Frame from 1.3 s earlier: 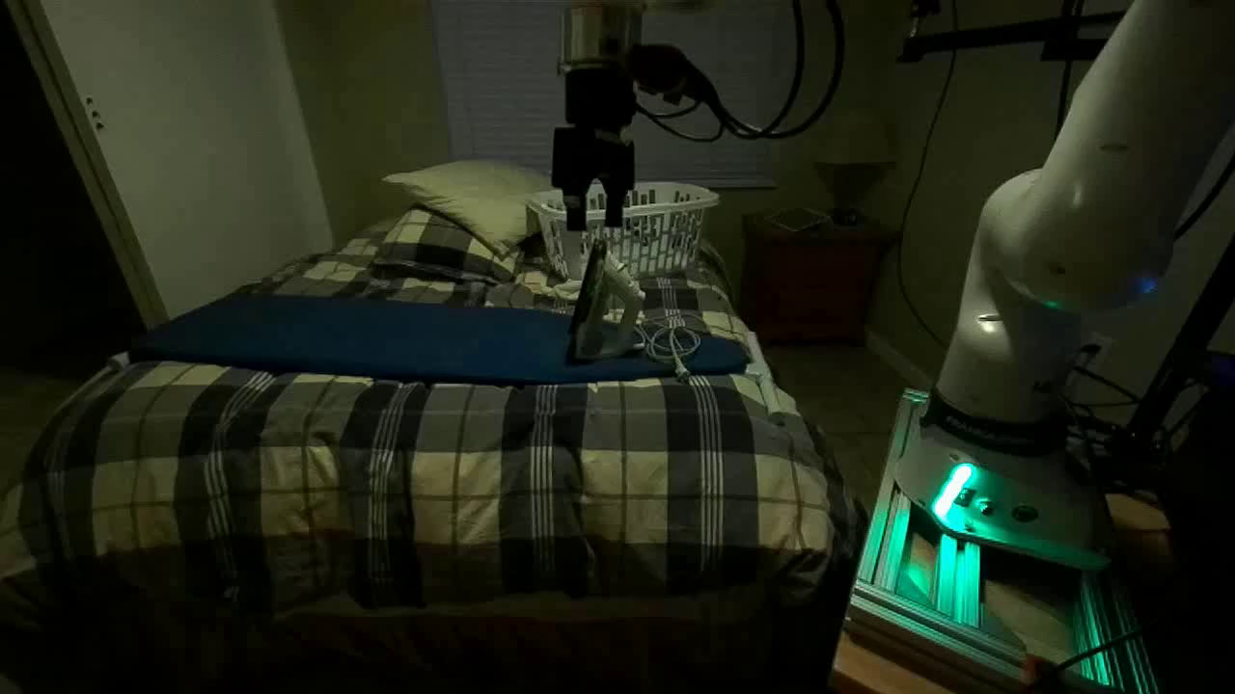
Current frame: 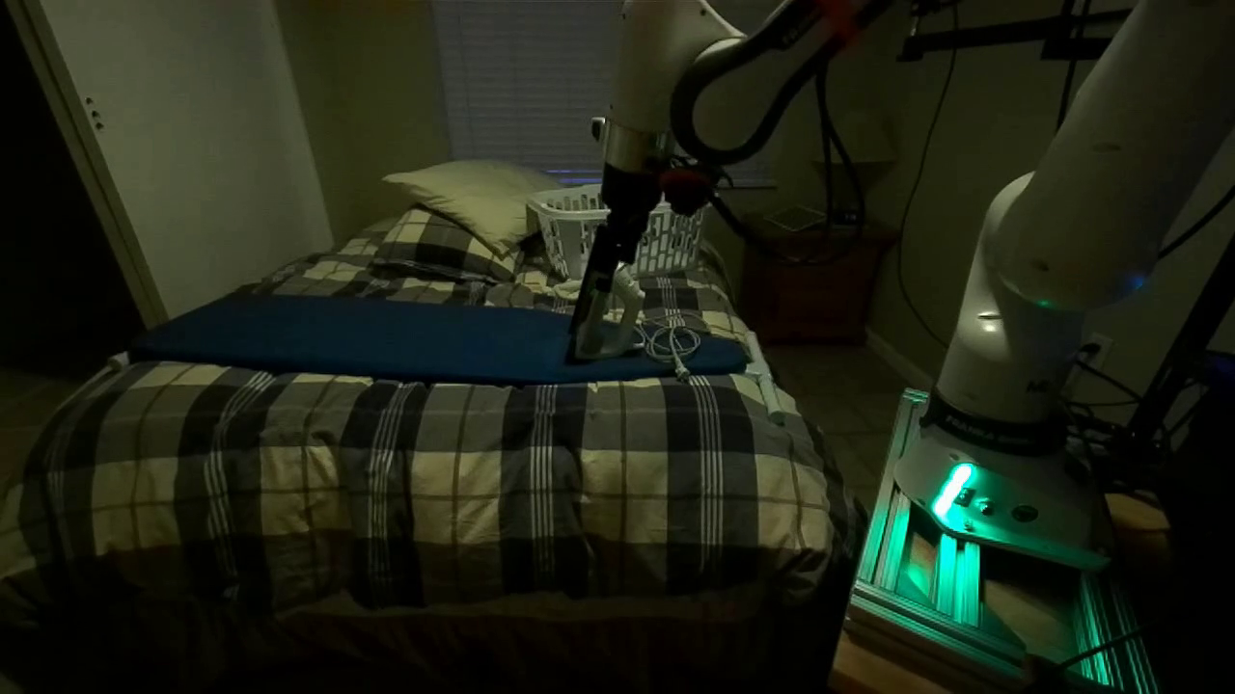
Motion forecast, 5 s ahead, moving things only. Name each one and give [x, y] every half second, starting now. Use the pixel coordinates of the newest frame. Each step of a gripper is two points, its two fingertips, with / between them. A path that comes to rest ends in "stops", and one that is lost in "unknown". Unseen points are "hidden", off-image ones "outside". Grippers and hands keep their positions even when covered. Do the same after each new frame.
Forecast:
gripper: [626, 261]/[604, 288] [642, 260]/[612, 277] [638, 261]/[608, 279] [658, 247]/[623, 263] [657, 249]/[618, 260] [666, 267]/[626, 280] [659, 284]/[620, 298] [652, 316]/[614, 329] [656, 314]/[618, 328] [655, 305]/[616, 316] [653, 307]/[614, 315]

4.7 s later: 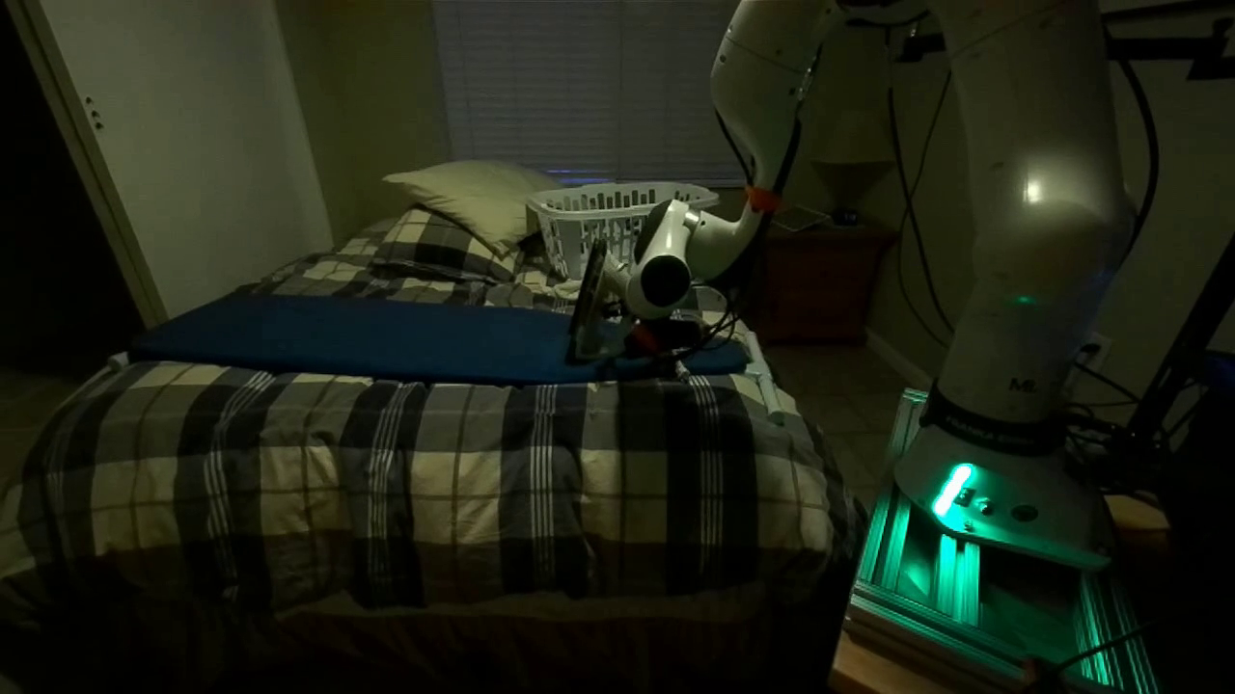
gripper: [654, 302]/[615, 312] [652, 308]/[612, 315] [646, 302]/[610, 307] [643, 300]/[617, 304] [638, 304]/[622, 306] [638, 304]/[621, 306] [649, 302]/[611, 307] [644, 305]/[602, 312] [636, 287]/[591, 296] [634, 259]/[585, 264] [638, 251]/[588, 253]

